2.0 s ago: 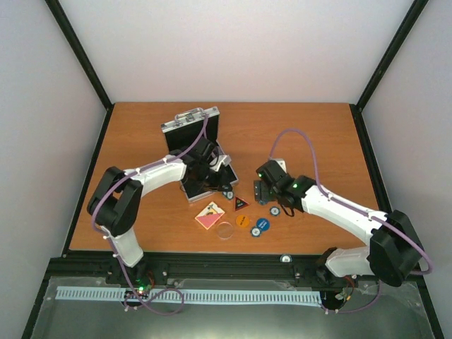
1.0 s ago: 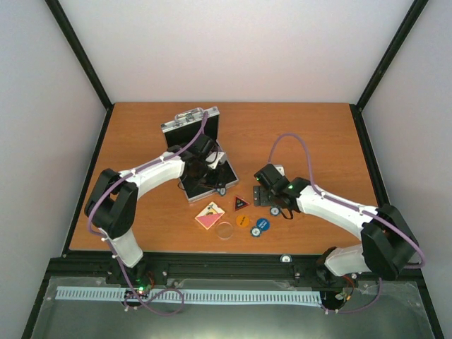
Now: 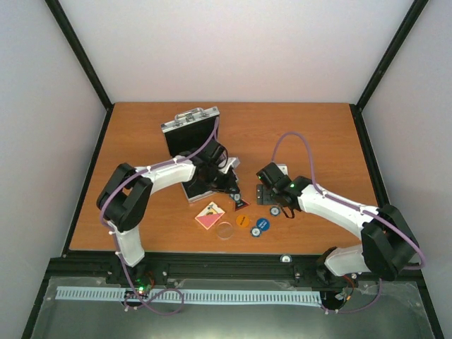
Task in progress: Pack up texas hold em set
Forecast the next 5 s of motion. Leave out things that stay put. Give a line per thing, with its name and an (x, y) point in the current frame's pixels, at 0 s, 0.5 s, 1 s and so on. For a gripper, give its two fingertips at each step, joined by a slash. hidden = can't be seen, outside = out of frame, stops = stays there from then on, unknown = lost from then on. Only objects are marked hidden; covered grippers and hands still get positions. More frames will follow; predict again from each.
blue and white poker chip: (237, 197) (233, 190) (227, 191) (225, 194) (228, 200) stops
blue and white poker chip: (234, 195) (230, 189) (224, 189) (223, 193) (222, 197) (222, 198) stops
robot's left gripper: (238, 192)/(239, 192) (234, 185)/(235, 185) (227, 185)/(227, 185) (227, 191)/(228, 192) (224, 193)/(230, 195) (221, 193)/(232, 197) (219, 188)/(234, 193) (213, 184)/(232, 191) (212, 182)/(232, 189) (201, 171)/(225, 180) (175, 161)/(204, 166)
robot's right gripper: (262, 193)/(286, 193) (263, 192)/(287, 192) (263, 192)/(287, 192) (263, 192)/(287, 192) (263, 192)/(288, 192) (263, 193)/(288, 193) (264, 192)/(287, 191) (258, 197)/(278, 194) (257, 200)/(277, 197) (256, 193)/(273, 191) (232, 177)/(247, 177)

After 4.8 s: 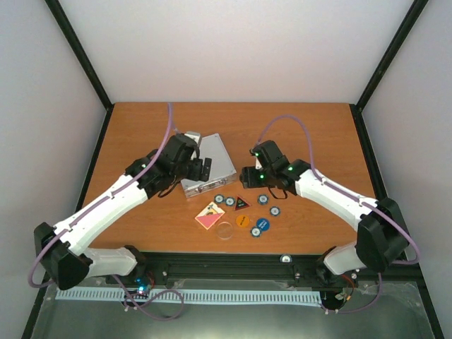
aluminium poker case: (203, 165) (203, 165) (203, 165) (203, 165) (203, 165) (203, 165) (202, 164) (199, 165) (195, 166) (194, 168) (193, 170)
robot's left gripper: (182, 157)/(210, 164) (157, 160)/(188, 161) (156, 161)/(186, 162) (155, 161)/(185, 162) (154, 161)/(184, 162) (154, 161)/(184, 162) (155, 163)/(185, 165) (154, 166)/(184, 168) (161, 176)/(189, 179) (163, 179)/(191, 182) (168, 181)/(195, 185)
robot's right gripper: (241, 178)/(257, 177) (218, 178)/(231, 181) (207, 181)/(218, 186) (207, 179)/(217, 186) (206, 180)/(215, 187) (207, 179)/(215, 186) (209, 178)/(212, 181) (212, 174)/(214, 177) (209, 165)/(211, 168) (205, 158)/(207, 160) (201, 153)/(203, 155)

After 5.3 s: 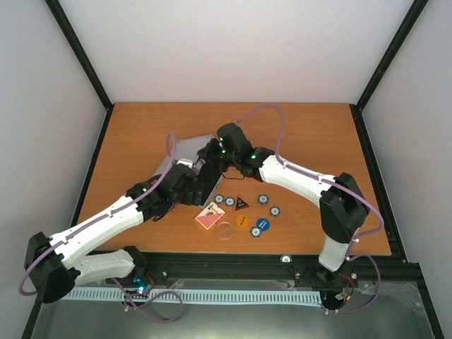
aluminium poker case: (192, 170) (192, 170) (192, 170) (192, 170) (191, 174) (189, 174) (186, 175) (181, 181) (180, 184) (177, 190) (173, 195)
robot's left gripper: (172, 181)/(199, 188) (161, 181)/(189, 186) (170, 181)/(178, 183) (167, 179)/(167, 179) (159, 171)/(167, 172) (147, 165)/(179, 166) (124, 161)/(156, 157) (112, 157)/(146, 152) (107, 163)/(141, 157) (97, 164)/(131, 156) (95, 166)/(128, 157)
robot's right gripper: (198, 153)/(200, 155) (197, 153)/(199, 155) (193, 150)/(195, 152) (191, 147)/(193, 149) (193, 153)/(196, 154) (190, 151)/(192, 153) (173, 146)/(175, 147) (153, 154)/(156, 155) (150, 158)/(152, 158) (140, 167)/(143, 167) (132, 178)/(135, 178)

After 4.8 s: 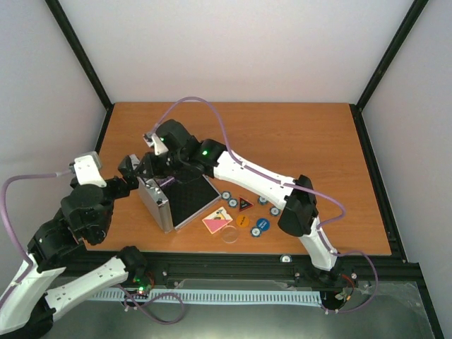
aluminium poker case: (174, 194) (171, 198) (169, 198) (169, 198) (169, 198) (169, 198) (168, 197) (168, 197) (165, 196) (162, 195) (160, 195)
robot's left gripper: (96, 165)/(129, 157) (95, 168)/(128, 159) (94, 169)/(127, 160) (94, 169)/(128, 161) (93, 170)/(126, 161) (92, 170)/(126, 161) (89, 172)/(122, 162) (88, 173)/(121, 162) (86, 174)/(119, 163) (86, 174)/(119, 163) (91, 171)/(125, 161)
robot's right gripper: (135, 174)/(137, 174) (128, 184)/(131, 184) (125, 189)/(129, 188) (122, 190)/(131, 188) (122, 188)/(133, 185) (122, 190)/(133, 187) (125, 186)/(139, 181) (132, 179)/(145, 176) (162, 164)/(164, 164) (173, 166)/(176, 165) (182, 173)/(187, 173)

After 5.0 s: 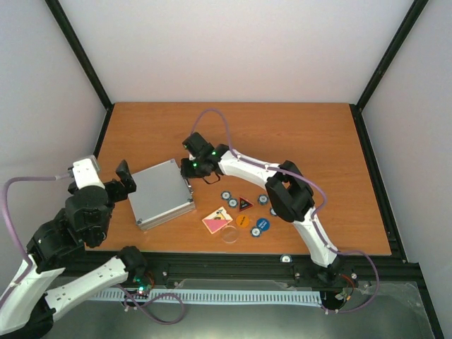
aluminium poker case: (160, 195) (160, 195) (160, 195) (160, 195) (160, 195) (160, 195) (162, 192) (172, 179) stops
robot's left gripper: (92, 171)/(126, 161) (105, 168)/(138, 159) (124, 174)/(153, 163) (133, 181)/(158, 164) (121, 197)/(137, 173) (124, 208)/(138, 184) (129, 199)/(147, 179) (142, 158)/(163, 143) (134, 147)/(154, 129) (131, 193)/(146, 171) (131, 197)/(144, 175)
robot's right gripper: (182, 173)/(188, 173) (190, 169)/(203, 168) (184, 157)/(197, 154) (216, 145)/(237, 145) (216, 148)/(238, 147) (219, 152)/(242, 150) (220, 155)/(242, 153) (217, 158)/(238, 155) (220, 157)/(234, 155) (206, 171)/(216, 168) (200, 177)/(209, 174)

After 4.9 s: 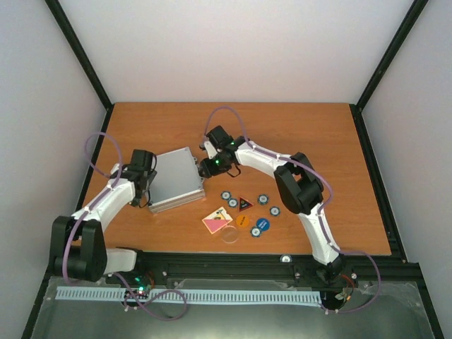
aluminium poker case: (172, 179) (169, 180) (177, 172) (178, 172) (178, 172) (178, 172) (179, 172) (182, 171) (184, 169) stops
robot's left gripper: (130, 197)/(144, 174) (135, 181)/(150, 161) (152, 145)/(169, 129) (135, 137)/(154, 118) (138, 183)/(152, 161) (145, 191)/(157, 169) (148, 191)/(160, 169) (148, 176)/(163, 157) (149, 158)/(166, 141) (137, 154)/(157, 136) (135, 160)/(155, 143)
robot's right gripper: (200, 175)/(210, 172) (199, 188)/(208, 184) (198, 198)/(207, 193) (204, 166)/(216, 162) (194, 155)/(207, 151) (195, 152)/(208, 148) (195, 155)/(207, 152) (204, 170)/(215, 167) (212, 168)/(226, 164) (220, 184)/(232, 181) (210, 192)/(220, 189)

